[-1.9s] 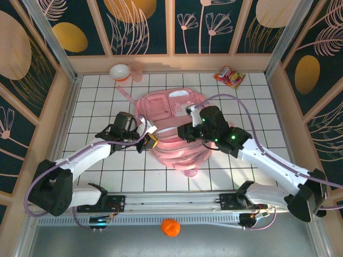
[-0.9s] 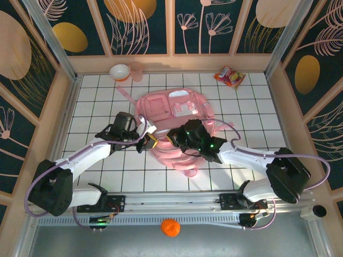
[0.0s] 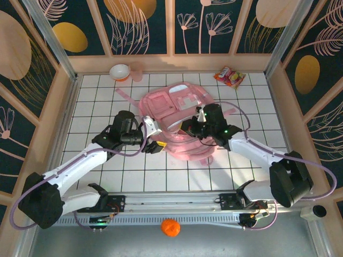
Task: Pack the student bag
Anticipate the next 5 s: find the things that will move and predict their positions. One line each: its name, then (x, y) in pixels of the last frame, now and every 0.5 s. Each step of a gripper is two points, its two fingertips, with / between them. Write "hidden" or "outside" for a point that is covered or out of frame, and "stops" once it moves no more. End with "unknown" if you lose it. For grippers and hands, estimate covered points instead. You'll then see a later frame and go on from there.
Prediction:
robot's left gripper: (161, 131)/(165, 144) (171, 131)/(172, 144) (179, 132)/(179, 132) (179, 129)/(179, 139) (180, 134)/(179, 141) (181, 136)/(181, 136) (182, 135)/(182, 135) (171, 132)/(171, 132) (171, 132)/(171, 132) (172, 131)/(172, 131) (172, 126)/(173, 137)
robot's right gripper: (179, 128)/(179, 128) (185, 129)/(185, 129) (188, 127)/(194, 128) (190, 135)/(197, 135) (194, 133)/(200, 132) (193, 137)/(200, 136) (190, 140)/(194, 139) (206, 132)/(206, 132) (179, 139)/(185, 137) (178, 137)/(178, 137) (182, 136)/(182, 136)

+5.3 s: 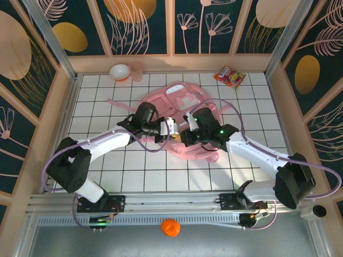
robot's left gripper: (178, 132)/(178, 134) (175, 132)/(175, 132) (158, 126)/(159, 131) (167, 129)/(168, 140) (167, 133)/(167, 133) (162, 129)/(164, 135) (151, 111)/(163, 125) (151, 112)/(164, 125) (168, 120)/(174, 138) (172, 133)/(172, 134) (172, 131)/(172, 131)
robot's right gripper: (181, 137)/(181, 137) (196, 133)/(197, 133) (179, 139)/(179, 139) (173, 139)/(174, 139) (176, 137)/(176, 137) (184, 136)/(184, 136) (182, 137)/(182, 137) (182, 137)/(182, 137) (180, 136)/(180, 136) (181, 136)/(182, 136) (198, 131)/(198, 131)

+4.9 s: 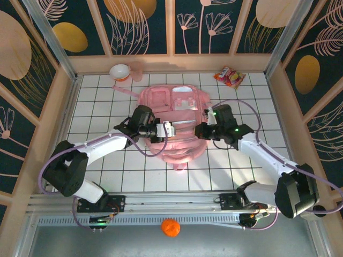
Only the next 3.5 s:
robot's left gripper: (172, 131)/(172, 132) (171, 132)/(171, 133) (168, 132)/(168, 141) (125, 103)/(144, 112) (89, 119)/(109, 113) (86, 122)/(105, 117) stops
robot's right gripper: (195, 132)/(195, 132) (200, 127)/(200, 127) (203, 118)/(204, 118) (222, 103)/(238, 110) (232, 114)/(250, 118) (229, 119)/(247, 120) (230, 116)/(248, 117) (230, 116)/(248, 117)

